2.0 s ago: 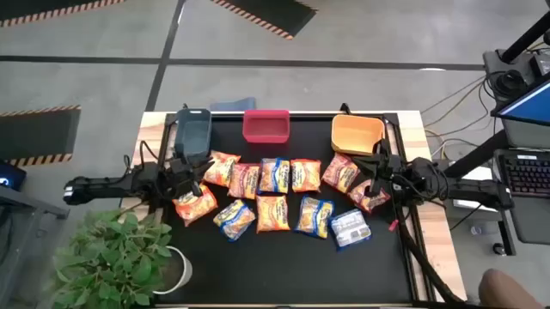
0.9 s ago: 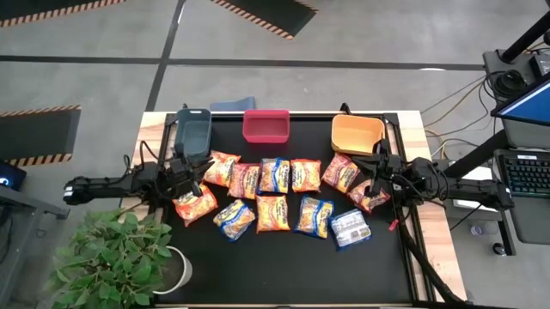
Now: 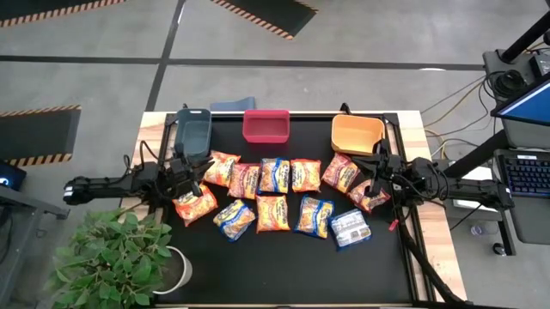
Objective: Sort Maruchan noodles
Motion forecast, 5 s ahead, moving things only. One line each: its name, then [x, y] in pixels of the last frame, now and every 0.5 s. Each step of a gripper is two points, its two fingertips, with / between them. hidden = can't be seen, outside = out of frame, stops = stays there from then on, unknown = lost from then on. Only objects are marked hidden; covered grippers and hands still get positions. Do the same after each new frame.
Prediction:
left gripper: [214, 160]/[200, 195] [214, 160]/[200, 195] [214, 160]/[200, 195] [214, 160]/[200, 195] [214, 160]/[200, 195] [213, 160]/[199, 195] [203, 149]/[189, 185] [218, 151]/[201, 186] [240, 160]/[222, 193] [257, 169]/[238, 199] [263, 176]/[244, 204]
right gripper: [352, 159]/[368, 195] [352, 159]/[368, 195] [352, 159]/[368, 195] [352, 159]/[368, 195] [351, 159]/[369, 195] [351, 159]/[372, 194] [347, 160]/[369, 193] [346, 160]/[368, 192] [342, 155]/[363, 189] [325, 150]/[342, 182] [305, 142]/[316, 170]

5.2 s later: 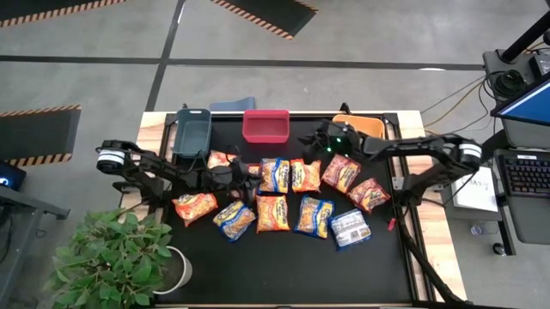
left gripper: [264, 179]/[245, 206] [267, 185]/[247, 211] [269, 186]/[248, 212] [268, 185]/[249, 211] [269, 183]/[251, 210] stops
right gripper: [298, 138]/[307, 164] [284, 152]/[305, 169] [279, 158]/[304, 173] [276, 153]/[301, 170] [275, 152]/[300, 170] [276, 156]/[298, 173] [276, 157]/[293, 170] [278, 158]/[290, 169] [276, 161]/[289, 172] [274, 167]/[287, 176] [273, 169]/[284, 176]

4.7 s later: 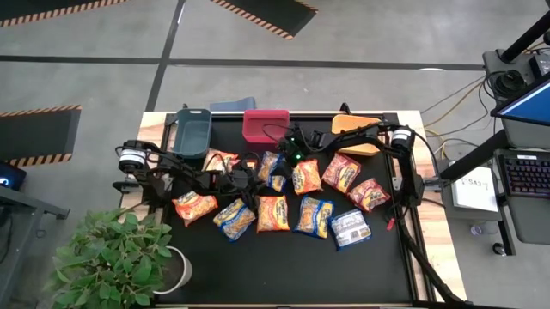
blue noodle packet: [272, 172] [273, 172] [272, 166] [275, 144] [283, 111] [274, 107] [273, 111] [274, 116] [274, 119] [274, 121] [275, 123]
left gripper: [266, 184]/[254, 210] [266, 184]/[254, 211] [266, 182]/[247, 208] [257, 175]/[237, 204] [243, 164]/[228, 191] [239, 158]/[230, 187] stops
right gripper: [274, 169]/[286, 178] [273, 169]/[283, 175] [272, 162]/[282, 167] [277, 140]/[285, 148] [278, 121]/[283, 129] [268, 118]/[272, 125] [265, 120]/[269, 125] [265, 124]/[270, 127] [265, 126]/[270, 129] [265, 129]/[270, 132] [265, 132]/[270, 135]

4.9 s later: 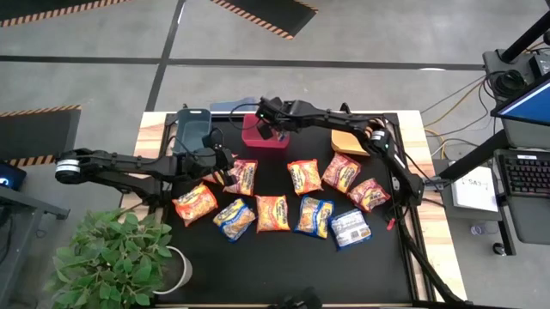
dark red noodle packet: [241, 177] [241, 177] [241, 177] [241, 177] [241, 177] [241, 177] [241, 177] [252, 180] [257, 182] stops
left gripper: [237, 156]/[230, 185] [237, 156]/[230, 185] [237, 156]/[230, 185] [238, 156]/[231, 185] [243, 158]/[234, 186] [248, 160]/[241, 186] [252, 163]/[247, 188] [260, 169]/[262, 190] [261, 170]/[263, 189] [260, 170]/[259, 186] [260, 170]/[256, 184]
right gripper: [265, 132]/[271, 134] [265, 130]/[268, 139] [266, 126]/[270, 139] [268, 127]/[277, 143] [281, 137]/[294, 161] [300, 147]/[311, 175] [307, 136]/[321, 170] [309, 134]/[324, 165] stops

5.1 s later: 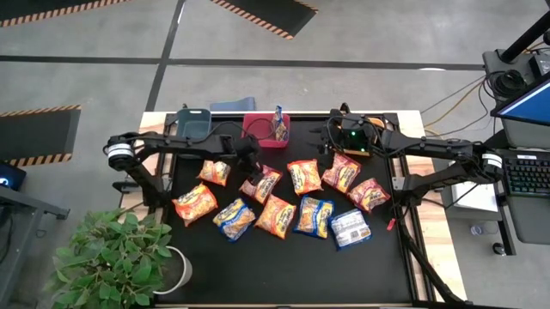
dark red noodle packet: [260, 183] [260, 182] [260, 181] [257, 171] [232, 135] [213, 124] [200, 123] [197, 124] [196, 129] [195, 133] [194, 134]
left gripper: [260, 170]/[255, 184] [258, 171]/[254, 183] [257, 172]/[254, 181] [255, 166]/[251, 174] [232, 144]/[229, 150] [214, 137]/[209, 143] [201, 136]/[195, 142] [202, 137]/[197, 142] [204, 137]/[199, 144] [207, 130]/[203, 148] [216, 126]/[212, 149]

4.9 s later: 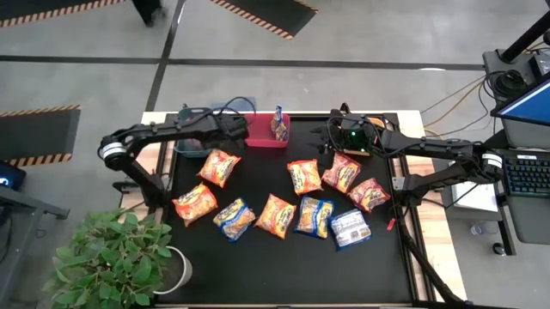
orange noodle packet: [305, 177] [305, 177] [305, 177] [305, 177] [305, 177] [305, 177] [302, 177] [295, 177] [288, 178] stops
left gripper: [212, 126]/[209, 149] [232, 125]/[223, 149] [245, 146]/[236, 171] [258, 166]/[249, 193] [266, 180]/[257, 208] [262, 181]/[252, 208] [258, 178]/[247, 205] [261, 179]/[252, 206] [265, 180]/[257, 208] [272, 182]/[263, 209] [277, 186]/[267, 210]
right gripper: [309, 131]/[326, 167] [309, 131]/[326, 167] [310, 148]/[319, 173] [311, 165]/[313, 179] [311, 175]/[309, 184] [307, 177]/[307, 186] [301, 177]/[302, 188] [299, 176]/[300, 187] [296, 175]/[297, 186] [297, 163]/[300, 175] [298, 150]/[305, 164]

